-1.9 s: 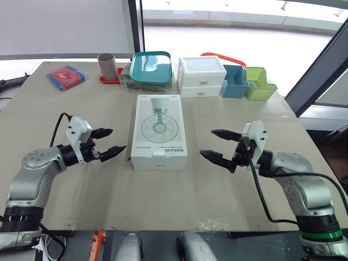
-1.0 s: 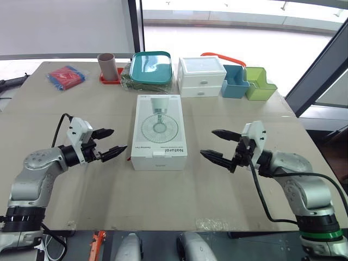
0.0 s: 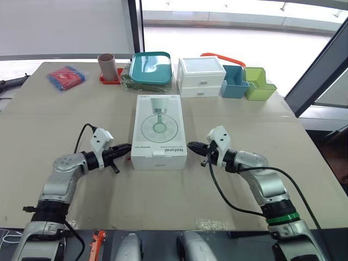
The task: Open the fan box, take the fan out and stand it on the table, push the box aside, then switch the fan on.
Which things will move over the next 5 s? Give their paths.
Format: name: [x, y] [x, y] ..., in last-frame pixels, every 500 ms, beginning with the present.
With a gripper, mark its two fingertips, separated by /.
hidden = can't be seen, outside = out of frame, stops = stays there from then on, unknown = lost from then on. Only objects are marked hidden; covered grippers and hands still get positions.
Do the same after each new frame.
white fan box: [159, 131] [159, 130] [163, 124] stops
left gripper: [132, 145]/[133, 147] [133, 144]/[134, 146] [139, 139]/[140, 141] [140, 135]/[140, 138] [125, 128]/[132, 137] [108, 121]/[122, 136] [118, 111]/[128, 122] [138, 119]/[140, 123] [146, 121]/[147, 123] stops
right gripper: [188, 144]/[187, 145] [185, 144]/[183, 146] [187, 136]/[187, 138] [186, 134]/[185, 136] [201, 126]/[194, 136] [220, 116]/[206, 135] [218, 115]/[203, 136] [199, 114]/[184, 137] [171, 121]/[162, 148] [168, 121]/[161, 146] [169, 117]/[159, 142]

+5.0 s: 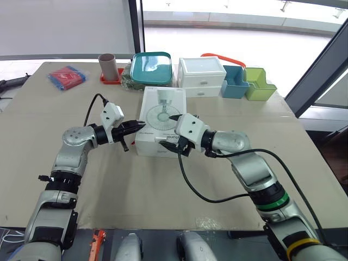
right gripper: [169, 117]/[159, 142] [186, 101]/[172, 123] [196, 90]/[178, 112] [198, 125]/[189, 141] [188, 138]/[180, 154] [182, 144]/[175, 160] [183, 145]/[176, 161] [182, 160]/[177, 177] [185, 164]/[181, 182] [193, 154]/[188, 170] [192, 152]/[187, 169]

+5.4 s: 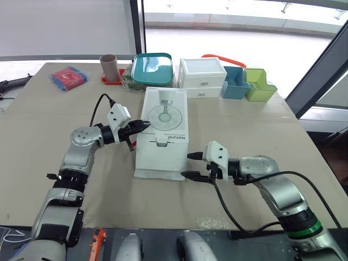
left gripper: [150, 122]/[151, 124] [143, 126]/[144, 128] [141, 126]/[143, 128] [140, 126]/[141, 128] [129, 118]/[131, 120] [131, 111]/[132, 112] [145, 118]/[146, 120] [153, 121]/[154, 123] [153, 120]/[154, 122] stops
right gripper: [185, 156]/[181, 173] [182, 156]/[178, 174] [180, 145]/[174, 162] [177, 134]/[170, 150] [176, 129]/[168, 142] [176, 128]/[167, 140] [176, 129]/[168, 142] [174, 136]/[166, 150] [173, 145]/[166, 160] [181, 151]/[177, 161] [193, 156]/[191, 158]

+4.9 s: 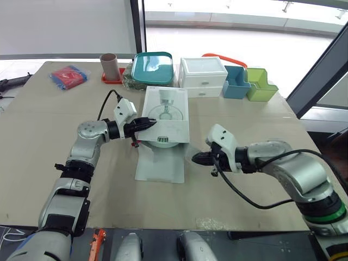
left gripper: [156, 120]/[157, 122] [156, 120]/[157, 122] [155, 119]/[156, 121] [153, 119]/[154, 121] [154, 119]/[155, 121] [154, 120]/[156, 122] [153, 119]/[155, 121] [150, 126]/[151, 128] [150, 142]/[150, 145] [141, 148]/[141, 151] [120, 150]/[119, 152]
right gripper: [192, 157]/[191, 159] [193, 150]/[192, 152] [188, 141]/[188, 144] [186, 140]/[185, 143] [188, 138]/[187, 140] [188, 134]/[187, 136] [178, 129]/[177, 131] [176, 128]/[175, 130] [175, 128]/[174, 130] stops

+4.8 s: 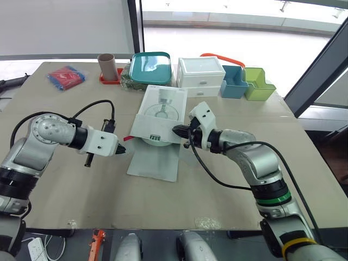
left gripper: [126, 149]/[126, 152] [116, 148]/[115, 151] [128, 138]/[127, 141] [137, 133]/[136, 136] [127, 146]/[126, 149] [124, 146]/[123, 149] [128, 142]/[127, 144] [132, 138]/[131, 141] [134, 137]/[133, 139] [134, 133]/[134, 136] [133, 137]/[133, 140]

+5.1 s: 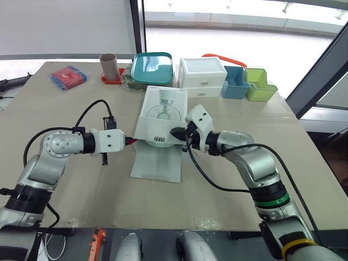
mint green desk fan: [162, 125] [162, 125] [161, 125] [161, 125] [160, 125] [160, 125] [161, 125] [163, 124] [164, 124] [164, 124] [161, 132]
left gripper: [133, 139]/[133, 142] [141, 135]/[141, 138] [159, 153]/[160, 156] [151, 162]/[158, 170] [142, 156]/[154, 162] [146, 150]/[156, 151] [152, 143]/[159, 143] [155, 141]/[161, 141] [156, 140]/[161, 140] [155, 142]/[160, 142] [149, 149]/[153, 149]

